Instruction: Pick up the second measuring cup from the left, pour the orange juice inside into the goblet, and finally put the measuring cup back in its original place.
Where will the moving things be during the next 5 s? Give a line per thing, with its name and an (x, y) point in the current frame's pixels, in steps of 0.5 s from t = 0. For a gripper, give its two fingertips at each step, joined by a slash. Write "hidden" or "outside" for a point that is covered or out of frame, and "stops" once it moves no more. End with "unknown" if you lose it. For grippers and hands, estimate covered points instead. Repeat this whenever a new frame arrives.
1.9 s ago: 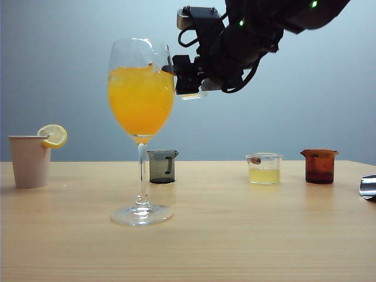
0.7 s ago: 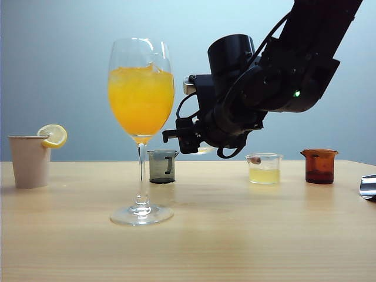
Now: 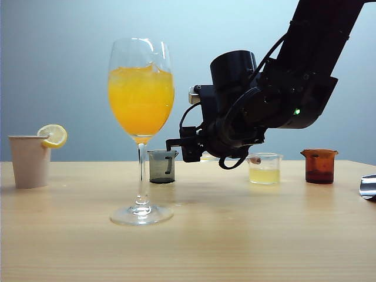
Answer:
clear measuring cup: (204, 145) (203, 146) (201, 150) (199, 157) (198, 163) (197, 165) stops
robot's right gripper: (190, 152)/(213, 151) (190, 154)/(212, 153) (187, 158)/(208, 156) (187, 167)/(209, 165) (186, 170)/(208, 168) (186, 172)/(207, 170) (181, 175)/(210, 172) (182, 174)/(212, 170) (188, 168)/(216, 164) (220, 149)/(222, 149) (236, 84)/(238, 84)

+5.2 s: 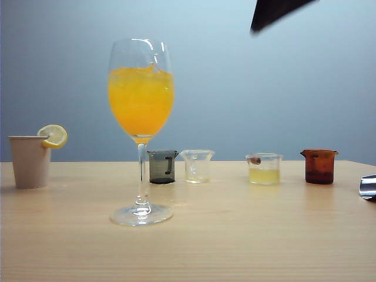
robot's left gripper: outside outside outside (15, 19)/(15, 19) (5, 20)/(5, 20) outside outside outside outside stops
robot's right gripper: (255, 26)/(257, 27) outside (340, 4)/(342, 4) (350, 15)/(352, 15) (350, 15)/(352, 15) (350, 15)/(352, 15) (350, 15)/(352, 15) (350, 15)/(352, 15) (350, 15)/(352, 15) (351, 15)/(354, 15) outside

